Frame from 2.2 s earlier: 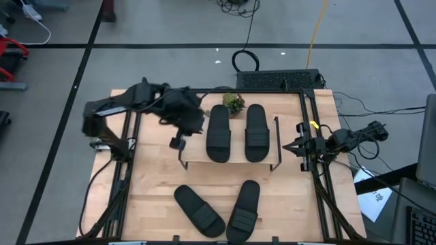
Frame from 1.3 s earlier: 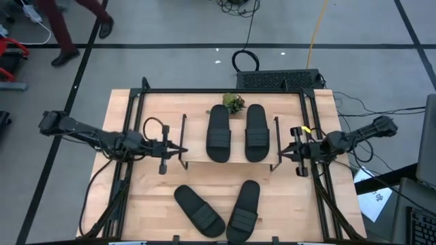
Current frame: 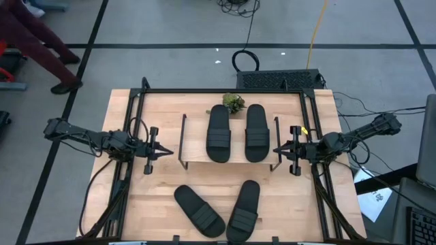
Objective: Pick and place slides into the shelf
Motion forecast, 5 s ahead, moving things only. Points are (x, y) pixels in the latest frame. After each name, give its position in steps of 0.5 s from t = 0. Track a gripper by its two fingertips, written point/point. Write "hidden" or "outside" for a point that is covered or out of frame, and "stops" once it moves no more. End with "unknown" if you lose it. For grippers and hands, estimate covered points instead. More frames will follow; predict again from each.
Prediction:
robot's left gripper: (174, 153)/(174, 154) (174, 152)/(174, 153) (174, 152)/(174, 153) (174, 152)/(174, 153) (174, 152)/(174, 153) (174, 152)/(174, 153) (174, 152)/(174, 153) (174, 152)/(174, 153) (174, 153)/(174, 154) (174, 154)/(174, 155) (179, 167)/(179, 167)
robot's right gripper: (273, 151)/(273, 151) (270, 155)/(270, 155) (263, 168)/(263, 168) (267, 185)/(267, 185) (272, 205)/(272, 205) (267, 206)/(267, 206) (257, 221)/(256, 216) (258, 218)/(257, 211) (258, 217)/(257, 207) (254, 213)/(252, 203) (260, 201)/(260, 201)

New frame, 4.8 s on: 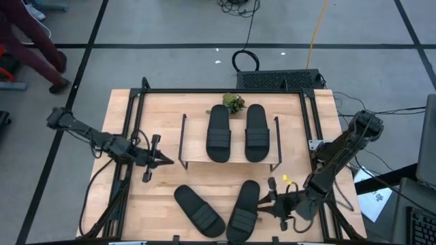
black slide sandal: (243, 212) (243, 212) (243, 212) (243, 212) (243, 212) (243, 212) (245, 211) (247, 203) (248, 200) (249, 197) (249, 193)
black slide sandal: (200, 211) (200, 211) (200, 211) (200, 211) (200, 211) (200, 211) (200, 211) (197, 216) (196, 218) (196, 220) (196, 222)
robot's left gripper: (174, 163)/(174, 164) (193, 180)/(193, 180) (208, 205)/(208, 205) (233, 215)/(232, 217) (247, 225)/(244, 236) (249, 222)/(244, 237) (245, 212)/(239, 225) (247, 202)/(242, 213) (247, 203)/(246, 203) (244, 203)/(244, 203) (245, 197)/(245, 197)
robot's right gripper: (255, 209)/(254, 205) (260, 187)/(260, 187) (266, 179)/(266, 179) (271, 173)/(271, 173) stops

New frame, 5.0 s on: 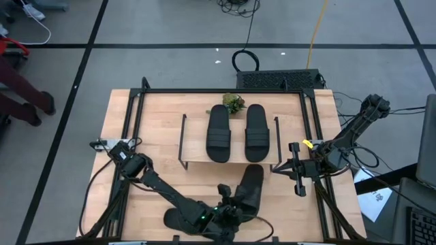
black slide sandal: (249, 193) (251, 180) (252, 170) (253, 165) (254, 165) (254, 168) (254, 171) stops
robot's left gripper: (245, 197)/(245, 197) (248, 182)/(248, 182) (250, 173)/(250, 173) (250, 168)/(250, 168) (253, 173)/(253, 174) (253, 178)/(254, 186) (253, 185)/(252, 197) (232, 207)/(231, 210) (198, 173)/(198, 173) (180, 153)/(180, 153) (179, 151)/(179, 151)
robot's right gripper: (273, 172)/(273, 172) (273, 172)/(273, 172) (273, 172)/(273, 172) (273, 172)/(273, 172) (273, 172)/(273, 172) (273, 172)/(273, 172) (273, 172)/(273, 172) (273, 172)/(273, 172) (281, 185)/(281, 185) (279, 198)/(279, 198) (264, 210)/(264, 210)

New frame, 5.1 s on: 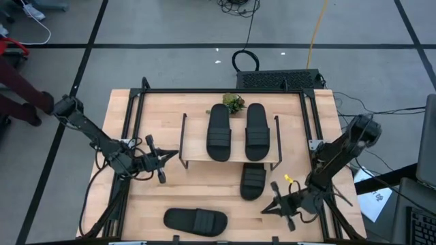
black slide sandal: (254, 172) (254, 172) (254, 172) (254, 171) (255, 165) (255, 159) stops
robot's right gripper: (261, 213)/(261, 213) (251, 213)/(251, 213) (247, 209)/(247, 209) (246, 201)/(246, 201) (248, 193)/(248, 193) (250, 185)/(250, 185) (249, 188)/(249, 188) (255, 209)/(255, 209) (257, 199)/(257, 199) (230, 196)/(230, 196) (224, 199)/(224, 199)

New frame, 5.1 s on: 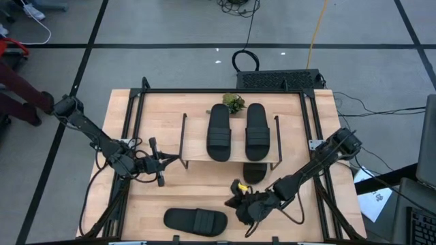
robot's left gripper: (180, 157)/(180, 157) (180, 156)/(180, 156) (180, 156)/(180, 156) (180, 156)/(180, 156) (181, 179)/(181, 180) (187, 199)/(186, 200) (199, 204)/(195, 213) (204, 213)/(197, 223) (209, 212)/(203, 221) (207, 213)/(206, 214) (204, 208)/(204, 208)
robot's right gripper: (224, 203)/(224, 203) (225, 221)/(225, 220) (220, 230)/(218, 227) (217, 223)/(215, 220) (218, 218)/(216, 216) (239, 200)/(238, 198) (250, 186)/(250, 186) (248, 183)/(248, 183) (248, 183)/(248, 183) (249, 191)/(249, 191) (243, 197)/(242, 194)

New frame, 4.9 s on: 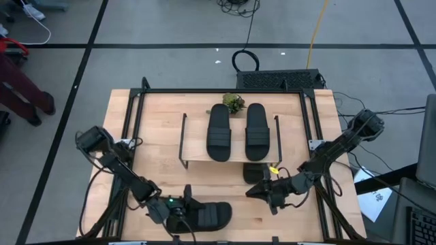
black slide sandal: (198, 218) (200, 213) (202, 208) (204, 205) (205, 205) (204, 205) (203, 204) (206, 200) (215, 196) (222, 197) (216, 182)
robot's left gripper: (205, 209)/(205, 209) (208, 197)/(208, 197) (211, 194)/(211, 194) (214, 193)/(214, 193) (218, 190)/(218, 190) (219, 191)/(219, 191) (217, 191)/(217, 191) (211, 192)/(211, 196) (195, 183)/(196, 187) (186, 180)/(188, 184) (182, 177)/(185, 182)
robot's right gripper: (246, 195)/(245, 194) (227, 202)/(226, 195) (224, 204)/(222, 197) (223, 204)/(222, 198) (221, 207)/(220, 200) (218, 206)/(217, 202) (214, 202)/(214, 202) (219, 201)/(219, 201) (229, 200)/(229, 200) (233, 196)/(233, 196) (225, 183)/(225, 183)

